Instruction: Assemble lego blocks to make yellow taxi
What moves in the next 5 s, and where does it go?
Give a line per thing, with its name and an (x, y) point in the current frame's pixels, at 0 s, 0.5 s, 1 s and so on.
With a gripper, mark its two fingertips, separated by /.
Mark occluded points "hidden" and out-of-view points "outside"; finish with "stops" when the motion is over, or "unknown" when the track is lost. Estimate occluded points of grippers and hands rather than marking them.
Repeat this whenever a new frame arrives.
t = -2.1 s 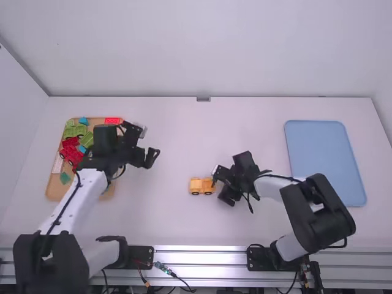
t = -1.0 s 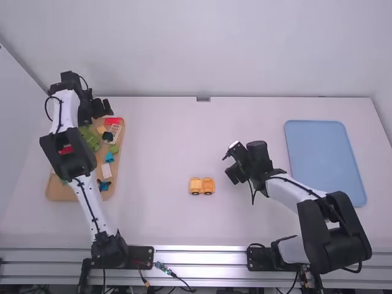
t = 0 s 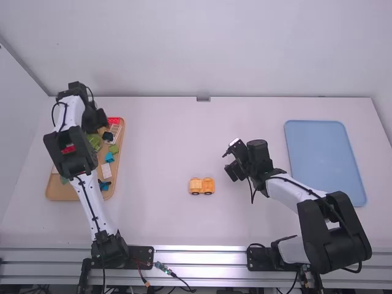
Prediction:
flat red lego brick: (112, 121) (112, 121) (112, 121) (112, 121) (112, 121) (112, 121) (112, 121) (111, 120) (110, 119) (105, 119) (104, 119)
black lego block: (108, 137) (104, 136) (101, 135) (100, 133) stops
robot's left gripper: (98, 131)/(108, 127) (99, 133)/(109, 129) (96, 134)/(107, 129) (94, 139)/(114, 130) (89, 126)/(107, 112) (90, 125)/(105, 108) (91, 131)/(102, 115) (91, 130)/(101, 114) (95, 132)/(102, 122) (95, 136)/(101, 126) (90, 140)/(100, 127)

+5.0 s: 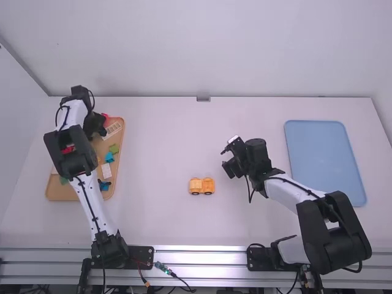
robot's left gripper: (90, 140)/(100, 127) (91, 137)/(98, 129) (92, 139)/(98, 133) (88, 138)/(100, 130) (86, 137)/(99, 129) (84, 139)/(95, 131) (85, 139)/(95, 131) (89, 141)/(97, 134) (92, 138)/(96, 134) (87, 127)/(91, 123) (134, 127)/(139, 127)
robot's right gripper: (223, 162)/(242, 147) (223, 162)/(242, 147) (223, 162)/(242, 147) (223, 162)/(242, 147) (223, 162)/(242, 147) (223, 162)/(242, 147) (223, 162)/(242, 147) (223, 162)/(242, 147) (223, 161)/(242, 146) (224, 156)/(245, 142) (229, 151)/(251, 138)

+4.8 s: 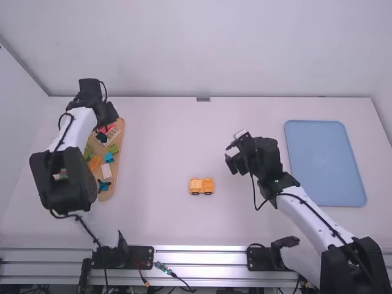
yellow lego block: hidden hidden (223, 176) (227, 183) stops
robot's left gripper: (103, 119)/(108, 117) (189, 152)/(193, 156) (220, 175)/(221, 181) (227, 179)/(228, 184) (227, 181)/(227, 187) (225, 174)/(227, 197) (223, 148)/(225, 174) (197, 156)/(199, 182) (197, 164)/(199, 190) stops
robot's right gripper: (226, 155)/(247, 140) (260, 147)/(288, 146) (292, 156)/(322, 166) (290, 155)/(318, 164) (281, 155)/(309, 159) (279, 154)/(307, 158) (254, 161)/(278, 149) (229, 180)/(239, 158) (225, 189)/(228, 170) (225, 191)/(227, 176) (225, 191)/(227, 177)

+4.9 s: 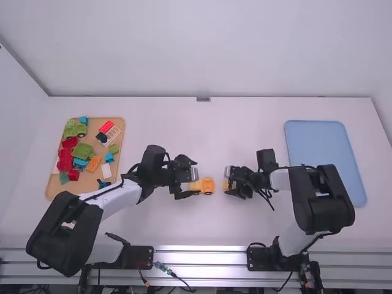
yellow lego block: (227, 184) (227, 184) (227, 184) (227, 184) (224, 182) (216, 180) (211, 180) (209, 183) stops
robot's left gripper: (197, 164)/(200, 190) (197, 164)/(200, 190) (197, 164)/(200, 190) (196, 168)/(198, 192) (197, 175)/(199, 197) (201, 177)/(202, 192) stops
robot's right gripper: (225, 191)/(227, 177) (226, 192)/(227, 177) (225, 189)/(227, 177) (224, 189)/(225, 182) (224, 187)/(224, 181) (213, 181)/(213, 174) (210, 183)/(210, 176) (208, 188)/(208, 181) stops

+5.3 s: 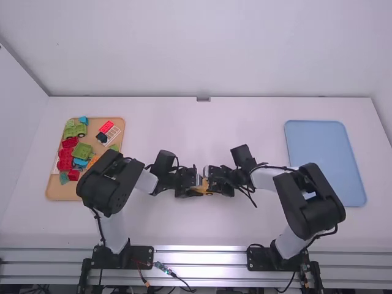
robot's right gripper: (207, 190)/(207, 183) (206, 189)/(206, 182) (207, 192)/(206, 185) (206, 191)/(206, 184) (206, 189)/(206, 182) (206, 189)/(206, 182) (206, 189)/(206, 182) (206, 189)/(206, 181) (207, 197)/(208, 175) (207, 196)/(208, 173) (210, 182)/(210, 165)

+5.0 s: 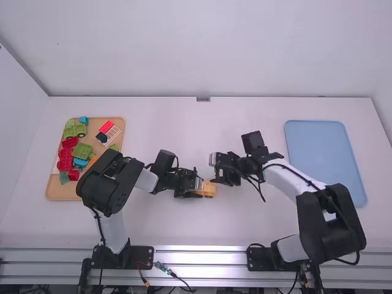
robot's left gripper: (203, 181)/(202, 194) (204, 180)/(203, 193) (203, 180)/(203, 193) (203, 181)/(202, 193) (202, 180)/(202, 193) (203, 179)/(203, 192) (203, 179)/(203, 192) (203, 177)/(203, 195) (199, 174)/(202, 197) (177, 164)/(186, 187) (138, 157)/(157, 173)
robot's right gripper: (210, 182)/(210, 165) (210, 180)/(210, 180) (208, 184)/(208, 184) (206, 185)/(206, 185) (201, 185)/(201, 185) (207, 181)/(207, 181) (222, 166)/(227, 156) (225, 169)/(238, 150) stops

